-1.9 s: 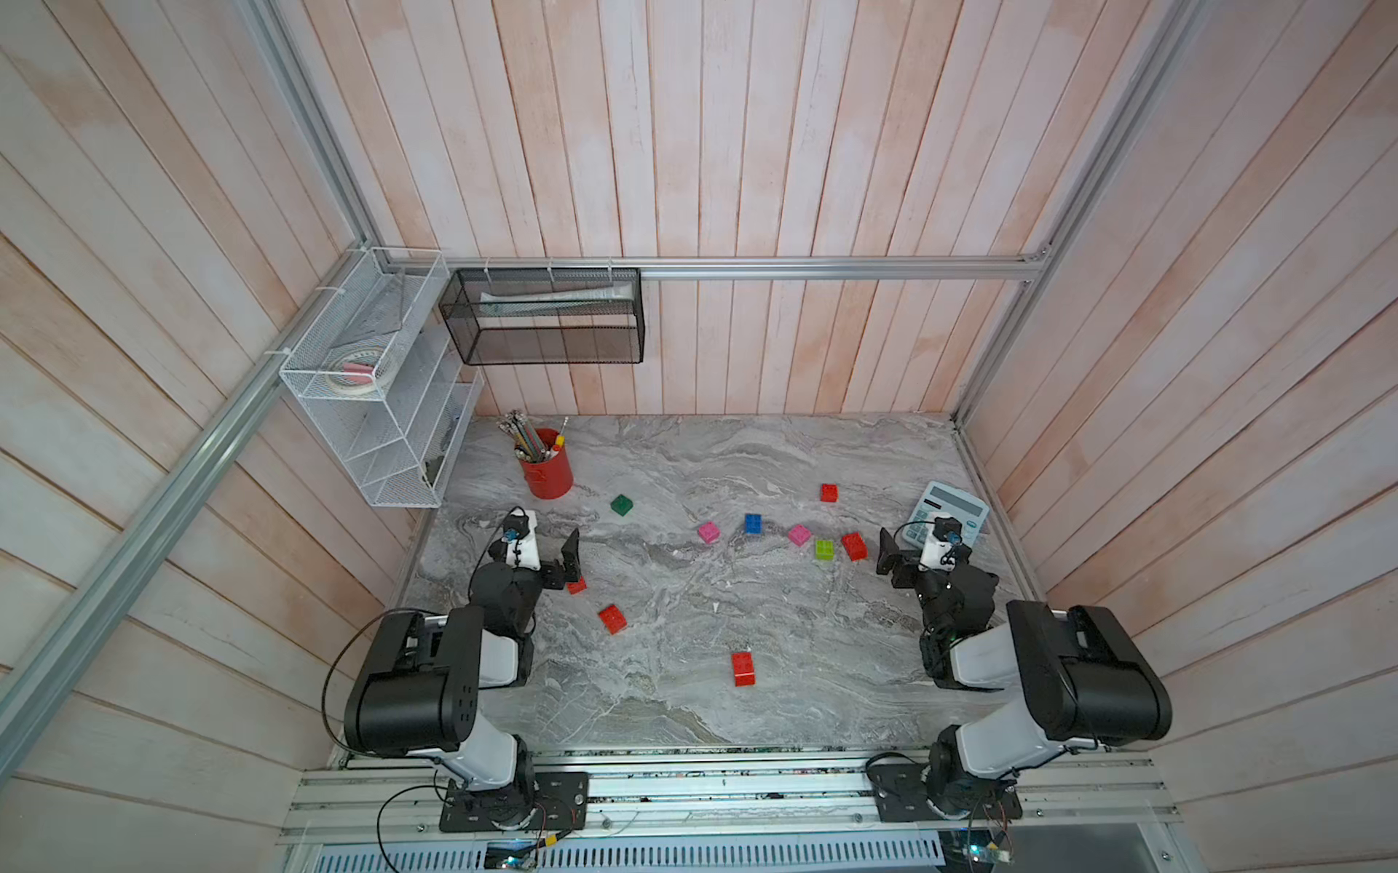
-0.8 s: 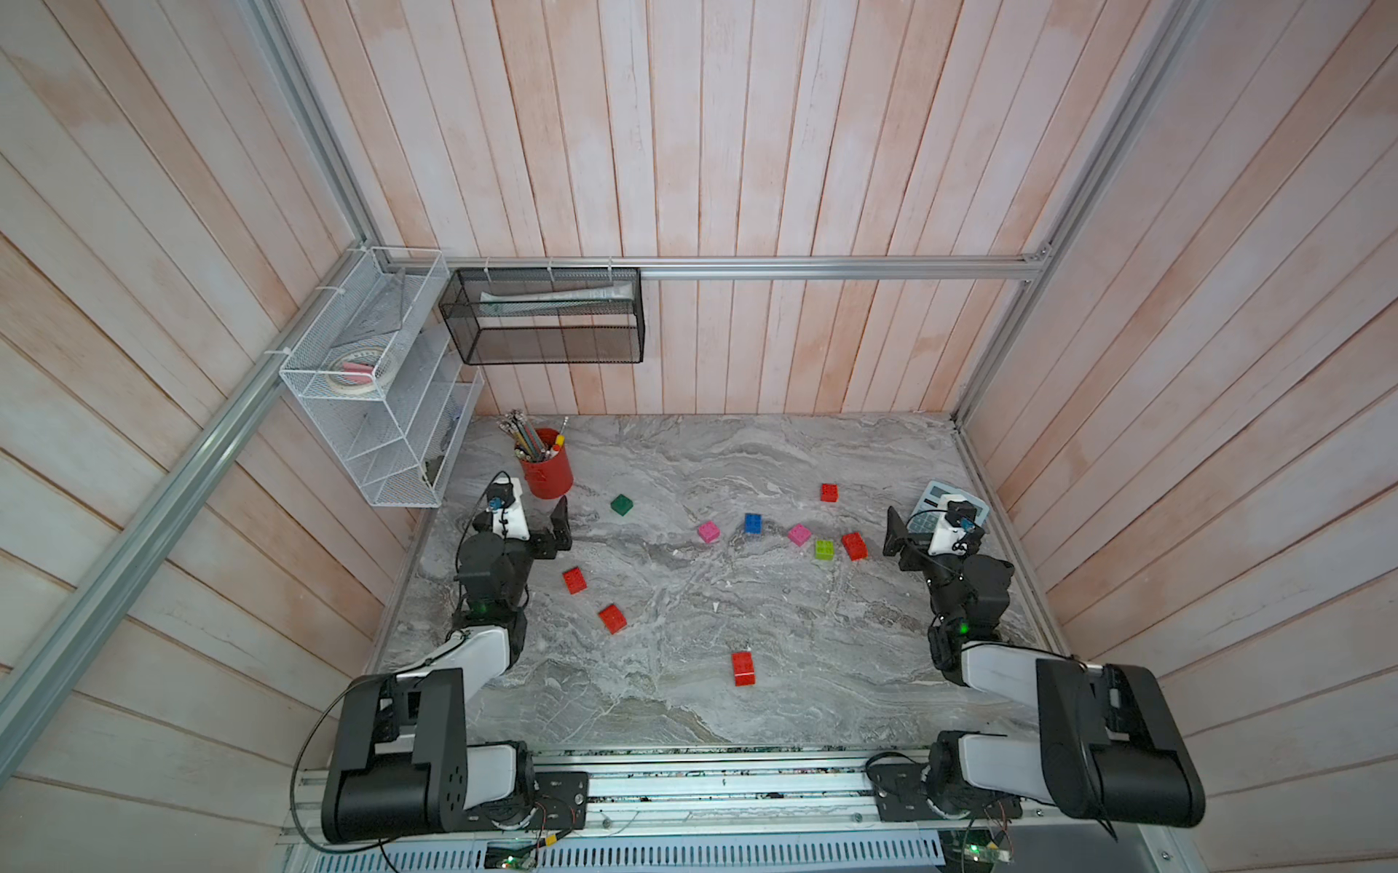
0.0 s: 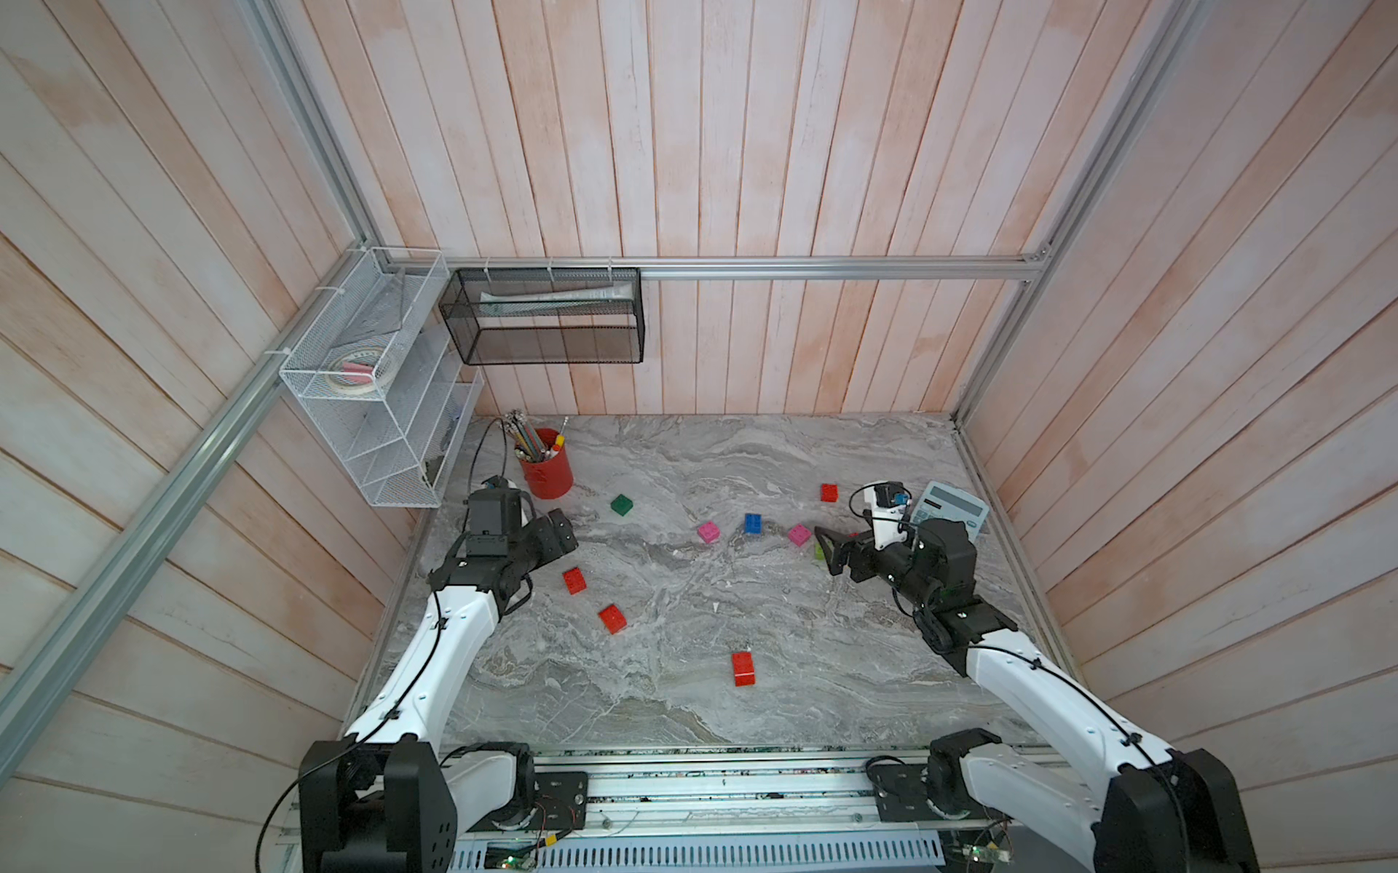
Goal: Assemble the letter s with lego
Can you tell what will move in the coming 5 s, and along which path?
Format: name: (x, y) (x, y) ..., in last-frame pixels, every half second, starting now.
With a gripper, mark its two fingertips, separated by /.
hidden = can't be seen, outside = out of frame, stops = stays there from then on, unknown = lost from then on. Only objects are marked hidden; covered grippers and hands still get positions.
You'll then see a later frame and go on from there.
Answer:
robot's left gripper: (524, 548)/(570, 526) (559, 577)/(596, 557) (555, 586)/(585, 570) (561, 584)/(583, 573) (565, 580)/(581, 572) (570, 583)/(585, 574) (614, 575)/(626, 564) (658, 588)/(669, 576) (666, 589)/(676, 573) (670, 587)/(682, 564) (679, 583)/(692, 555)
robot's right gripper: (817, 529)/(862, 514) (783, 563)/(822, 544) (780, 566)/(818, 548) (779, 566)/(818, 549) (780, 566)/(819, 549) (793, 555)/(833, 542) (802, 553)/(841, 542) (807, 559)/(846, 549) stops

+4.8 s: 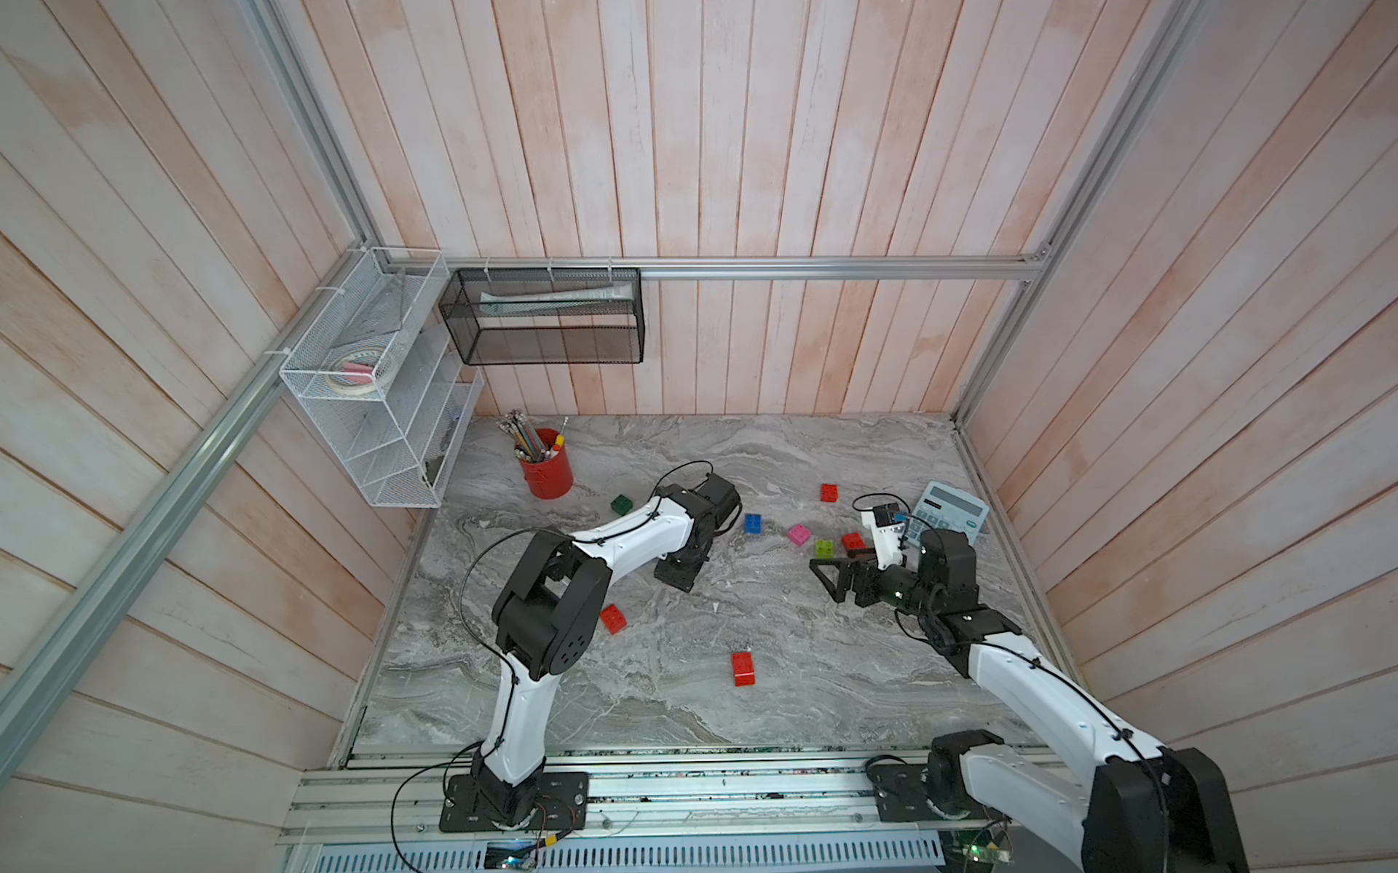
robot's left gripper: (675, 583)/(687, 557) (681, 579)/(696, 550) (633, 595)/(664, 563) (602, 622)/(638, 594) (621, 568)/(659, 547) (612, 523)/(650, 511) (598, 483)/(629, 488) (609, 485)/(633, 497) (611, 495)/(630, 507) stops
robot's right gripper: (813, 562)/(848, 554) (815, 563)/(850, 554) (805, 569)/(837, 559) (781, 587)/(812, 574) (780, 575)/(812, 563) stops

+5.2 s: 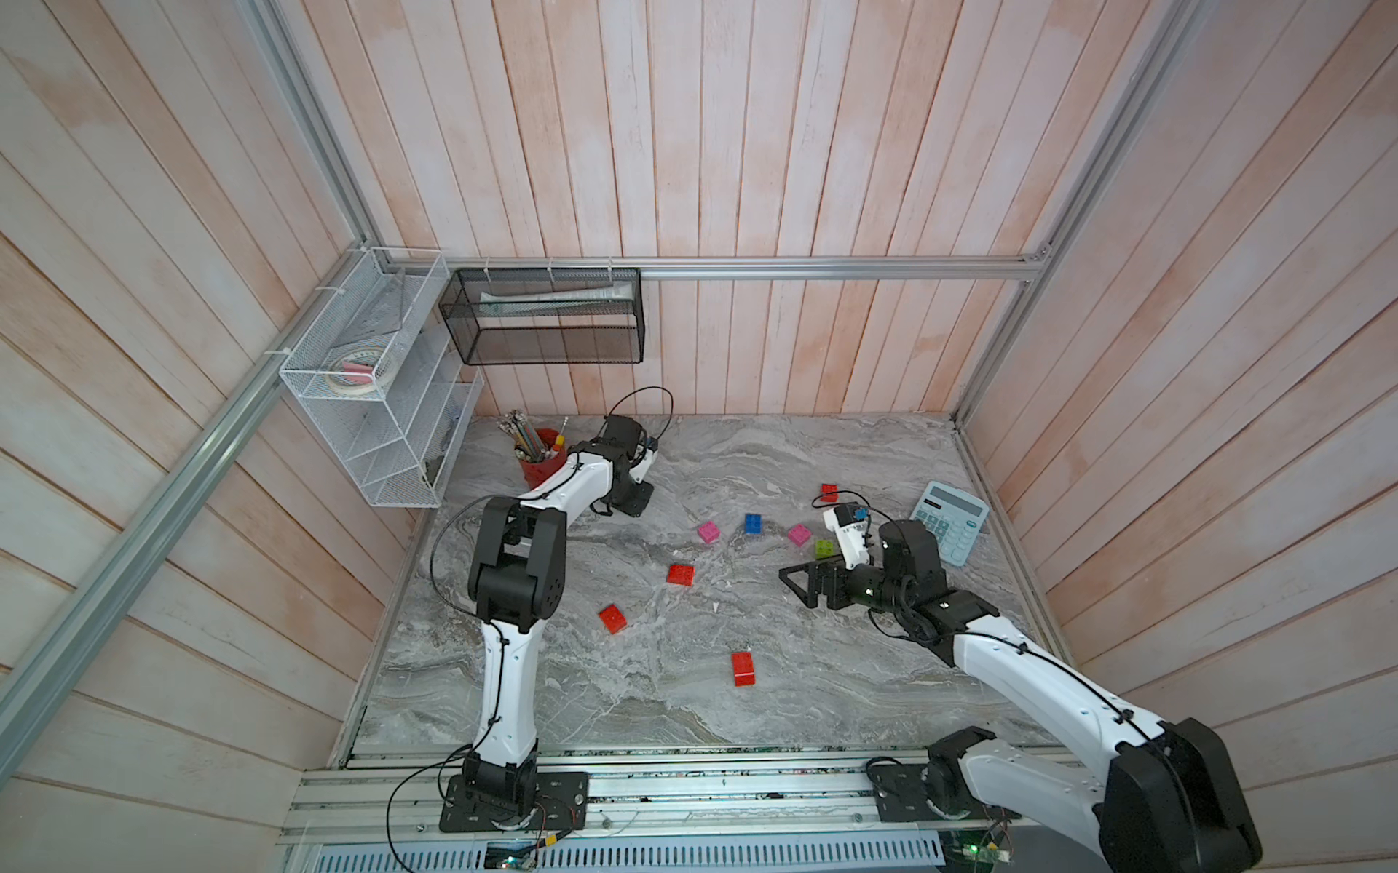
robot's left gripper: (627, 499)/(640, 505) (656, 515)/(671, 518) (685, 558)/(702, 561) (685, 562)/(702, 565) (685, 568)/(702, 571) (685, 568)/(701, 570) (684, 566)/(700, 568) (674, 565)/(699, 565) (679, 531)/(717, 533) (688, 515)/(723, 528) (698, 513)/(722, 527)

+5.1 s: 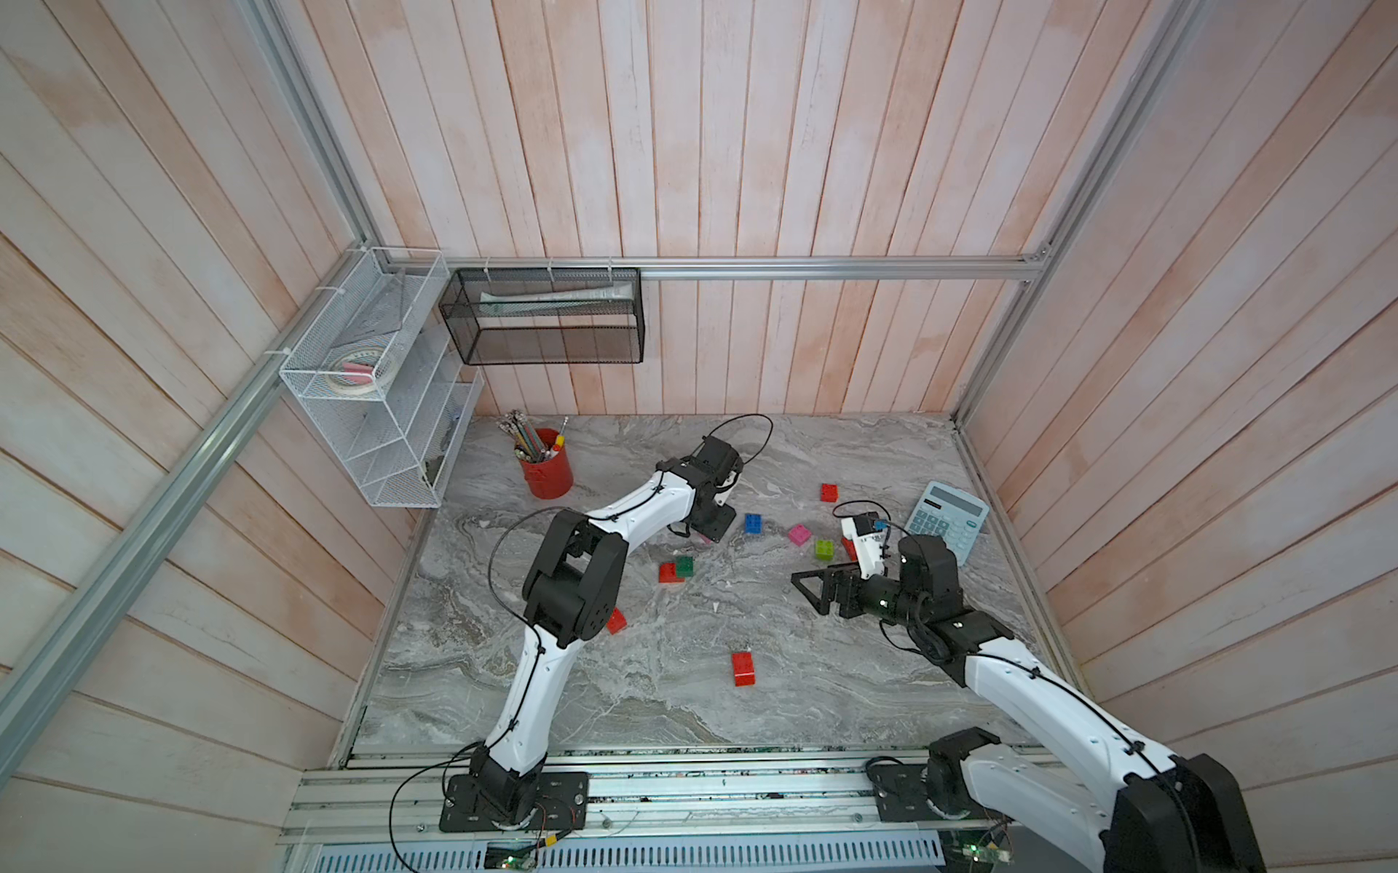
robot's left gripper: (699, 516)/(721, 529) (701, 521)/(717, 531) (700, 524)/(714, 531) (691, 518)/(706, 523) (669, 539)/(686, 541) (665, 553)/(683, 553) (665, 554)/(682, 553) (665, 554)/(683, 553) (661, 558)/(684, 557) (657, 547)/(692, 548) (637, 527)/(690, 530)

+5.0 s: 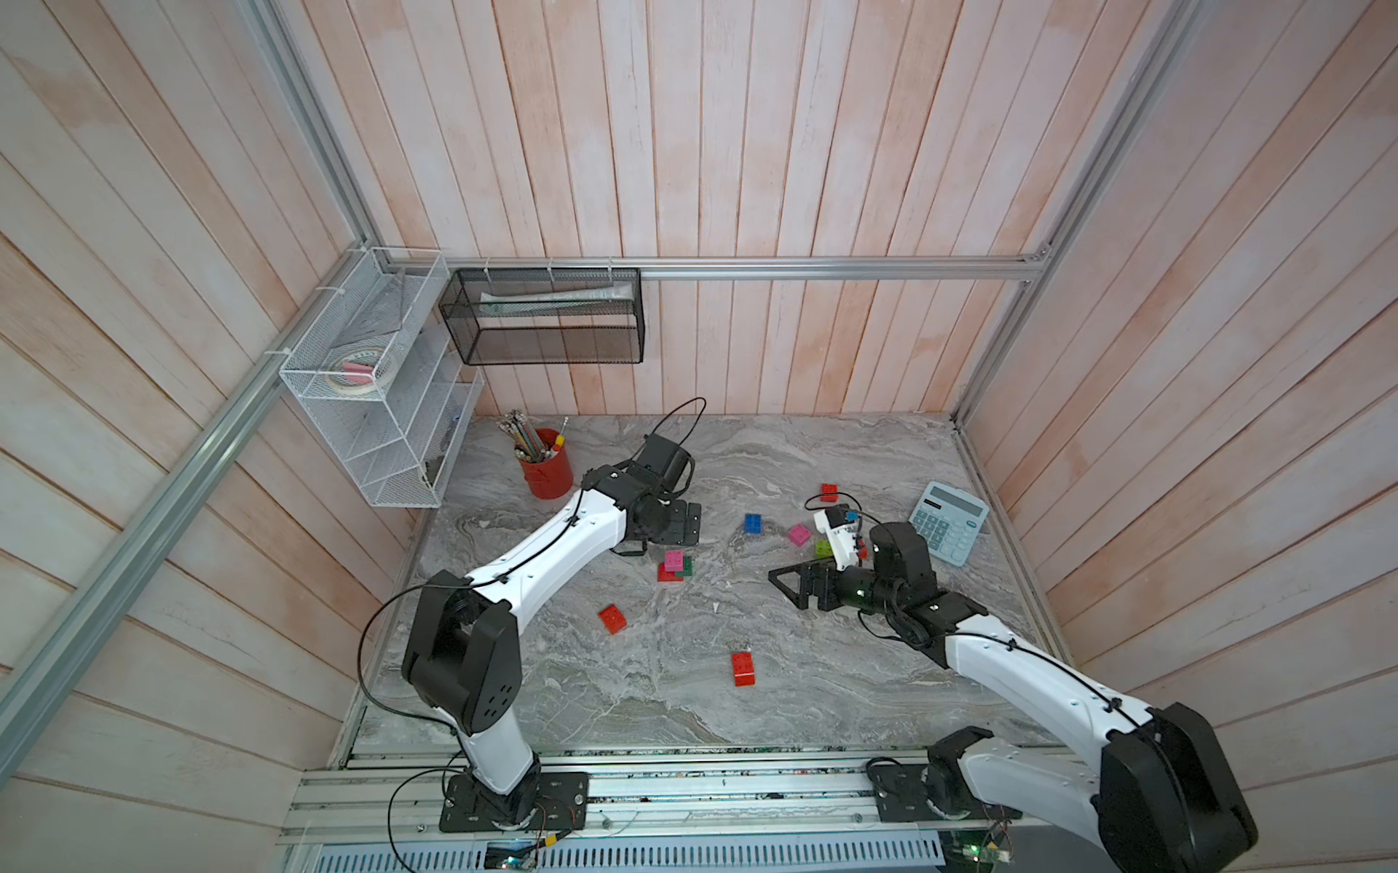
robot's left gripper: (637, 527)/(691, 530) (633, 541)/(685, 545) (629, 537)/(681, 538) (622, 546)/(674, 546) (622, 549)/(673, 549) (622, 550)/(673, 550) (622, 551)/(673, 551) (610, 561)/(662, 560) (591, 602)/(645, 596) (576, 621)/(628, 609) (574, 622)/(625, 609)
robot's right gripper: (771, 574)/(802, 567) (760, 560)/(796, 557) (751, 521)/(782, 524) (745, 514)/(771, 518) (742, 517)/(763, 520) (744, 515)/(760, 517) (744, 519)/(760, 521) (732, 561)/(749, 562) (718, 593)/(735, 595) (688, 618)/(705, 619) (671, 615)/(693, 616)

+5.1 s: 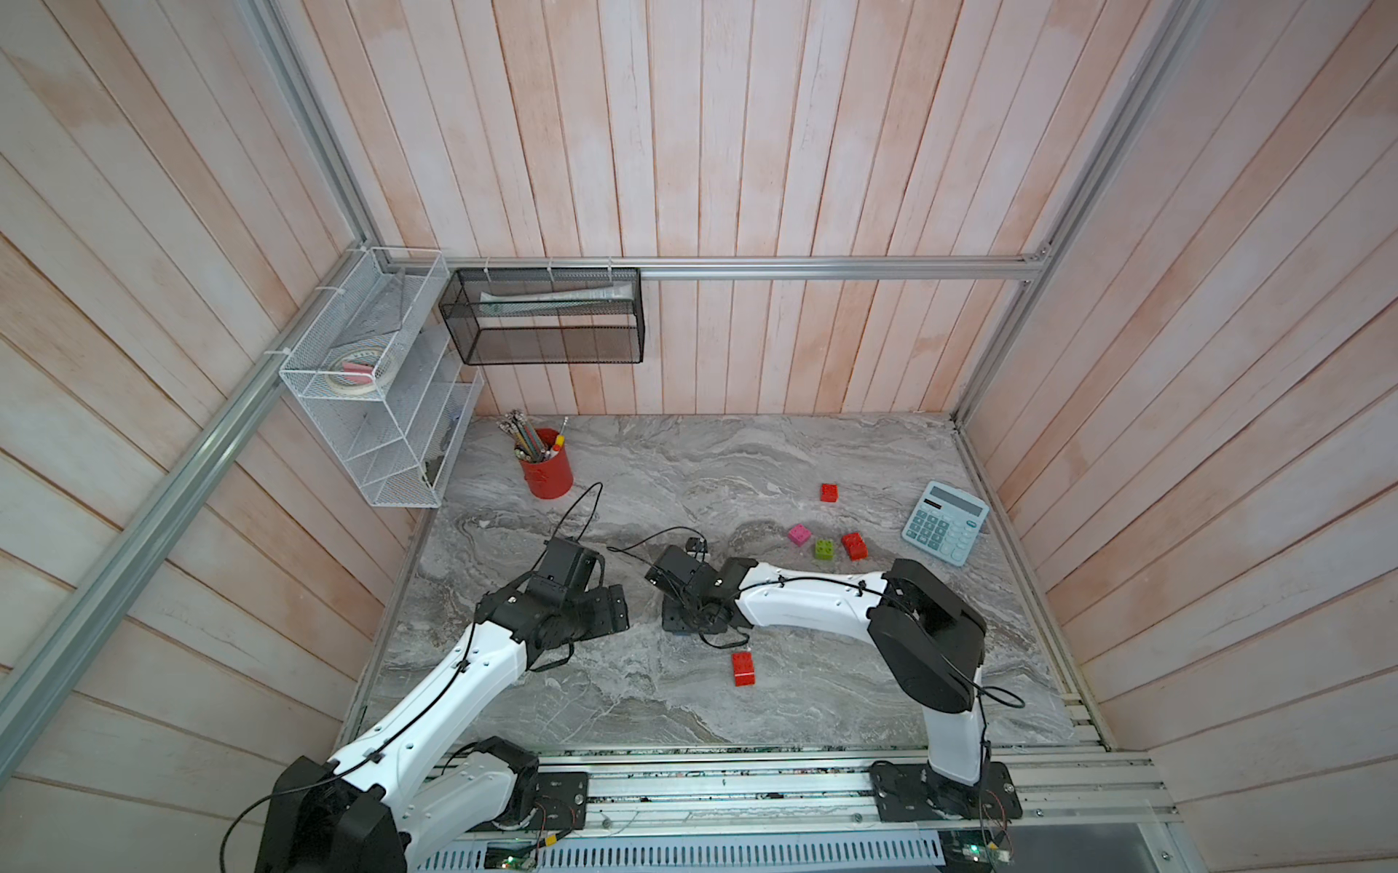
robot's left gripper: (575, 622)/(625, 609) (585, 623)/(626, 610) (595, 630)/(629, 615) (598, 621)/(626, 608) (601, 622)/(621, 613) (606, 615)/(623, 610) (643, 597)/(659, 603) (669, 602)/(677, 618) (682, 608)/(684, 625) (694, 606)/(694, 623) (698, 610)/(697, 627)
robot's right gripper: (669, 614)/(693, 616) (685, 584)/(717, 588) (735, 565)/(773, 567) (737, 564)/(772, 562) (737, 565)/(772, 563) (743, 566)/(778, 565) (759, 569)/(793, 568) (774, 570)/(808, 569) (786, 585)/(821, 584) stops

